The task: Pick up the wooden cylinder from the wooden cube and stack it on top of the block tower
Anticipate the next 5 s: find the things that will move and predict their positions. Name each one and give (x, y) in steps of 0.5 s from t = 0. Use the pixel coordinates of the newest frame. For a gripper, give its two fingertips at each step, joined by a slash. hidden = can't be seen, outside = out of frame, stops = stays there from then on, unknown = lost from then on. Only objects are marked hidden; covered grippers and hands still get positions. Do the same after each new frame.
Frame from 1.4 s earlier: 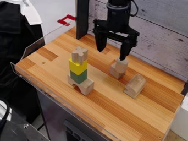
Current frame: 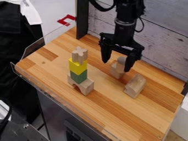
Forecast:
wooden cylinder: (122, 65) (121, 65) (120, 64) (111, 42) (93, 20) (82, 24) (82, 32) (82, 39) (80, 42) (79, 44) (79, 44)
black robot gripper: (105, 63)/(126, 72) (109, 66)/(125, 73) (110, 67)/(124, 72) (100, 47)/(115, 52) (79, 25)/(96, 30) (68, 28)/(85, 33) (68, 36)/(84, 41) (69, 43)/(84, 48) (67, 46)/(82, 51) (64, 47)/(81, 52) (62, 44)/(86, 49)

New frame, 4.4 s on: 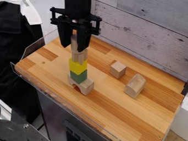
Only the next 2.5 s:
black robot gripper: (65, 47)/(80, 52) (62, 45)/(85, 49) (63, 21)/(88, 27) (88, 30)/(112, 37) (96, 41)/(120, 48) (100, 50)/(122, 57)

